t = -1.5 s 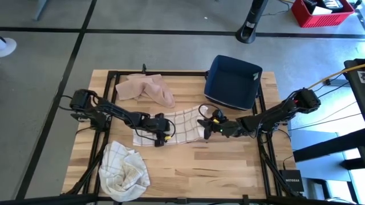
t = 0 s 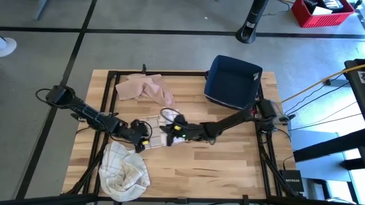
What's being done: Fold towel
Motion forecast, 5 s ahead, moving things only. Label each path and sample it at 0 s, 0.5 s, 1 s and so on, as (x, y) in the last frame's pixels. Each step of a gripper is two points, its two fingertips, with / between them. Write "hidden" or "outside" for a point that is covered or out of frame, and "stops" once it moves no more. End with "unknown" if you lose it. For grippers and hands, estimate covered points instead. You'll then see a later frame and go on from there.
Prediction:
white towel with brown checks: (160, 130) (158, 131) (156, 131) (155, 132) (155, 132) (155, 132) (155, 132) (159, 132) (164, 134) (170, 136) (179, 137)
robot's left gripper: (148, 136)/(149, 140) (147, 138)/(148, 142) (136, 139)/(136, 143) (137, 139)/(137, 144) (136, 140)/(136, 144) (135, 139)/(135, 144) (142, 134)/(143, 138) (143, 135)/(144, 139) (150, 126)/(151, 131) stops
robot's right gripper: (160, 125)/(160, 125) (151, 129)/(151, 129) (150, 127)/(151, 127) (142, 131)/(143, 131) (141, 132)/(143, 131) (140, 135)/(143, 129) (166, 140)/(167, 133) (173, 141)/(174, 134) (163, 134)/(165, 127) (178, 143)/(177, 136) (169, 136)/(171, 129)

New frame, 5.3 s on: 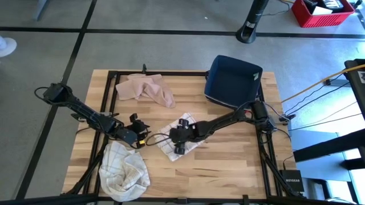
white towel with brown checks: (180, 137) (197, 141) (211, 143) (223, 141) (230, 140) stops
white towel with faint checks: (123, 172) (123, 172) (123, 172) (123, 172) (123, 172) (123, 172) (124, 172) (134, 156) (143, 139) (148, 137) (152, 141)
robot's left gripper: (150, 128)/(151, 132) (150, 128)/(151, 132) (150, 128)/(151, 132) (150, 127)/(151, 132) (156, 132)/(156, 136) (132, 156)/(131, 161) (130, 162)/(129, 166) (147, 143)/(147, 144) (152, 115)/(152, 115) (151, 118)/(151, 118) (151, 118)/(151, 119)
robot's right gripper: (173, 141)/(174, 134) (208, 149)/(206, 142) (197, 147)/(198, 139) (219, 144)/(219, 136) (200, 141)/(202, 133) (185, 150)/(186, 142) (184, 150)/(185, 142) (179, 145)/(180, 136) (173, 133)/(174, 124) (173, 136)/(173, 128) (190, 135)/(191, 127)

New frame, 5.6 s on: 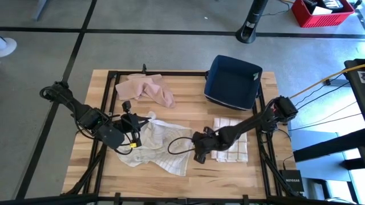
white towel with faint checks: (156, 145) (156, 145) (157, 146) (163, 138) (173, 125) (172, 109) (165, 96) (168, 111) (175, 123) (180, 133) (182, 140)
robot's left gripper: (151, 119)/(151, 119) (151, 119)/(151, 119) (151, 118)/(151, 119) (151, 119)/(151, 119) (149, 105)/(149, 105) (140, 81)/(140, 81) (128, 66)/(128, 66) (135, 108)/(135, 108) (158, 135)/(158, 135) (194, 167)/(194, 168) (185, 166)/(182, 173)
robot's right gripper: (194, 149)/(196, 143) (191, 149)/(194, 143) (188, 150)/(189, 148) (191, 137)/(191, 137) (200, 109)/(200, 109) (204, 83)/(204, 82) (210, 68)/(210, 68) (204, 98)/(204, 98) (216, 119)/(216, 119) (229, 126)/(229, 126) (228, 135)/(230, 129)

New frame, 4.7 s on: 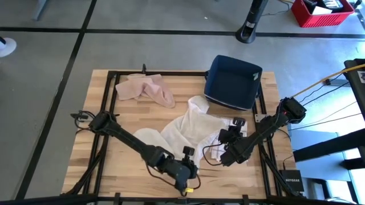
robot's left gripper: (197, 168)/(197, 170) (164, 160)/(162, 167) (136, 149)/(136, 154) (131, 138)/(130, 143) (133, 139)/(132, 141) (133, 140)/(133, 140) (134, 140)/(134, 140) (135, 140)/(135, 140) (135, 140)/(135, 140) stops
robot's right gripper: (229, 127)/(229, 126) (224, 141)/(226, 133) (202, 152)/(203, 143) (191, 163)/(192, 155) (188, 178)/(187, 169) (190, 191)/(187, 184) (191, 180)/(187, 177) (187, 170)/(186, 170) (206, 154)/(207, 153) (202, 169)/(201, 160) (196, 166)/(195, 162)

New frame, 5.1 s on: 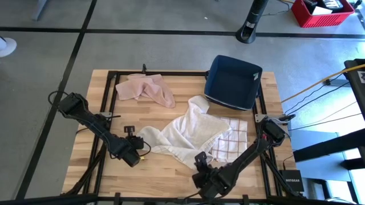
white towel with faint checks: (186, 134) (186, 134) (184, 129) (179, 120) (179, 103) (181, 86) (177, 71) (172, 62) (166, 52) (165, 68) (165, 101)
robot's left gripper: (138, 140)/(138, 141) (138, 142)/(138, 142) (137, 137)/(137, 137) (134, 101)/(134, 101) (125, 68)/(125, 68) (112, 42)/(112, 42) (99, 15)/(99, 15) outside outside (97, 19)/(97, 19) (114, 81)/(114, 81)
robot's right gripper: (195, 166)/(194, 163) (196, 164)/(196, 164) (205, 145)/(205, 145) (210, 107)/(210, 107) (212, 70)/(212, 70) (223, 37)/(223, 37) (233, 15)/(233, 15) outside outside (232, 13)/(232, 13) (214, 72)/(214, 72)

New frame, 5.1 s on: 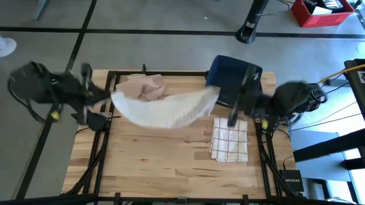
white towel with faint checks: (165, 108) (167, 133) (168, 152) (168, 156) (168, 151) (167, 146) (166, 141) (166, 135) (165, 129) (164, 127) (163, 127)
robot's left gripper: (117, 94)/(117, 94) (127, 148)/(127, 148) outside (116, 202)/(116, 202) (132, 160)/(132, 160) (131, 132)/(131, 132) (130, 125)/(130, 125) (127, 116)/(127, 116) (130, 123)/(130, 123) (125, 128)/(127, 130) (149, 133)/(152, 139)
robot's right gripper: (211, 87)/(211, 87) (200, 147)/(200, 147) (206, 204)/(206, 204) (206, 191)/(206, 191) (206, 144)/(206, 144) (204, 137)/(204, 137) (200, 126)/(200, 126) (200, 109)/(200, 109) (195, 111)/(195, 111) (193, 111)/(194, 107) (198, 136)/(199, 128)

